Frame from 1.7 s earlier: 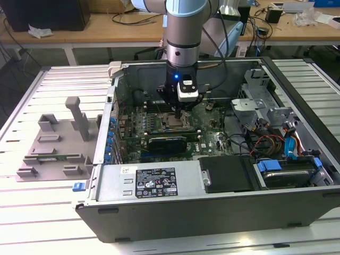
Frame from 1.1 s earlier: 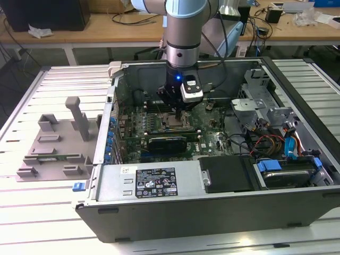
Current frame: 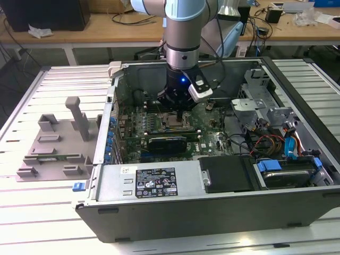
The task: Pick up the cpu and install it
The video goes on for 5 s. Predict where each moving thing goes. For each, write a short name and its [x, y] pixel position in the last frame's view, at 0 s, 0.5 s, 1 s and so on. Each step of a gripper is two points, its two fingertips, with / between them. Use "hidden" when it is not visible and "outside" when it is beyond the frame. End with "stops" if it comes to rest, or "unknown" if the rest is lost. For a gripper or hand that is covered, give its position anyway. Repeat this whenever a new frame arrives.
gripper: [179, 120]/[179, 120] [180, 119]/[180, 119] [178, 119]/[178, 119] [173, 119]/[173, 119] [169, 120]/[169, 120] [168, 121]/[167, 121] [167, 121]/[167, 121] [167, 119]/[167, 119] [167, 115]/[167, 115] [167, 113]/[167, 113] [173, 113]/[172, 113]

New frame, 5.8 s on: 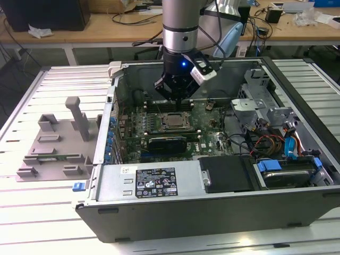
gripper: [178, 110]/[178, 110] [178, 110]/[178, 110] [178, 110]/[178, 110] [177, 109]/[177, 109] [174, 110]/[174, 110] [171, 110]/[171, 110] [166, 110]/[166, 110] [162, 110]/[161, 110] [157, 110]/[157, 110] [153, 110]/[153, 110] [150, 108]/[150, 108]

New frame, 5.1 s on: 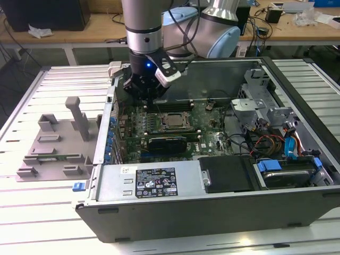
thin metal CPU socket lever: [158, 107] [158, 107] [158, 107] [158, 107] [159, 107] [160, 106] [162, 106] [164, 107] [165, 107] stops
gripper: [150, 108]/[150, 108] [148, 104]/[148, 104] [149, 103]/[148, 103] [151, 102]/[150, 103] [154, 102]/[154, 102] [157, 103]/[157, 103] [160, 103]/[160, 103] [164, 103]/[163, 103] [164, 103]/[164, 103] [169, 104]/[169, 104] [172, 104]/[172, 104]

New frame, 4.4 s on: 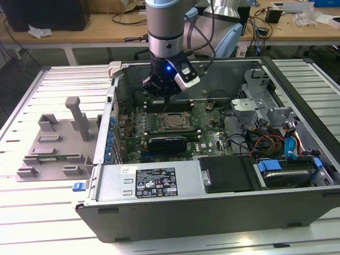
gripper: [168, 104]/[168, 104] [171, 104]/[171, 104] [172, 104]/[172, 104] [173, 104]/[173, 104] [174, 104]/[174, 104] [174, 105]/[173, 105] [172, 106]/[172, 106] [173, 108]/[173, 108] [173, 108]/[173, 108] stops

